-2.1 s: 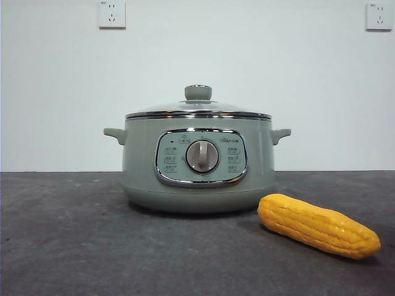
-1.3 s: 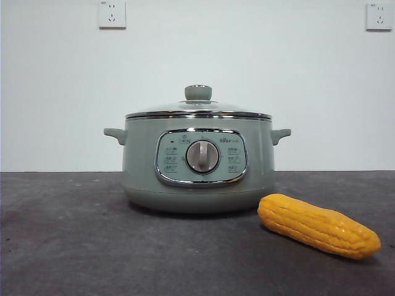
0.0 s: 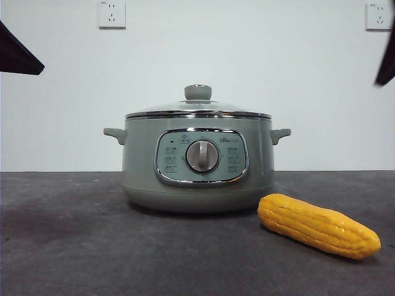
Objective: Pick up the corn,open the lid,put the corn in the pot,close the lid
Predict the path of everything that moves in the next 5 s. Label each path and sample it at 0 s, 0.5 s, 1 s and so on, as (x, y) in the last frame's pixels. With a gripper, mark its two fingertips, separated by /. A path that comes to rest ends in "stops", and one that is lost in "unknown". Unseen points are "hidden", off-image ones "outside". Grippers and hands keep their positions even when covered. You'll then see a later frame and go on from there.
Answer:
yellow corn cob: (318, 226) (318, 226) (318, 226) (331, 204) (359, 101) (372, 75) (372, 75) (372, 75) (370, 74) (338, 37) (258, 61)
glass pot lid with green knob: (198, 107) (198, 107) (198, 107) (198, 107) (198, 107) (198, 107) (198, 107) (198, 107) (198, 106) (168, 82) (102, 72)
left gripper: (43, 70)/(31, 63) (54, 66)/(42, 59) (54, 74)/(41, 66) (68, 66)/(59, 55) (140, 36)/(155, 9) (163, 72)/(200, 57) (174, 90)/(214, 82) (180, 98)/(214, 93) (187, 97)/(212, 95) (157, 69)/(183, 68) (94, 56)/(119, 57)
right gripper: (378, 84)/(394, 99) (303, 189)/(368, 202) (289, 224)/(336, 220) (305, 211)/(330, 202) (339, 108)/(359, 101) (353, 83)/(372, 76) (351, 83)/(372, 76) (351, 83)/(372, 76) (348, 82)/(370, 75) (312, 44)/(338, 40) (239, 66)/(265, 63)

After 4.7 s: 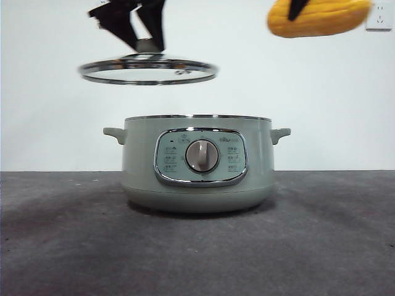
yellow corn cob: (319, 13) (222, 91) hidden hidden hidden hidden hidden hidden hidden hidden hidden
glass pot lid with green knob: (148, 67) (74, 75) (57, 75) (43, 75) (48, 76) (83, 76) (148, 72) (195, 81) (198, 101) (197, 106) (199, 107)
left gripper: (138, 51)/(163, 50) (67, 60)/(92, 61) (49, 61)/(74, 61) (36, 61)/(60, 62) (39, 61)/(64, 61) (73, 59)/(98, 60) (134, 55)/(161, 54) (180, 65)/(207, 61) (186, 88)/(212, 85) (186, 96)/(211, 94) (187, 99)/(213, 97)
right gripper: (291, 20)/(318, 17) (207, 95)/(234, 91) (191, 129)/(217, 127) (176, 156)/(207, 157) (173, 127)/(213, 133) (213, 63)/(254, 45) (280, 36)/(327, 0) (320, 38)/(373, 0) outside outside outside

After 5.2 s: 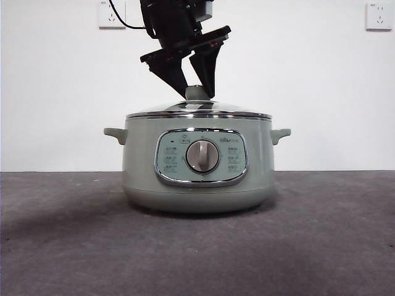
left gripper: (187, 99)/(213, 97) (169, 31)/(212, 15) outside outside outside outside outside outside outside outside outside

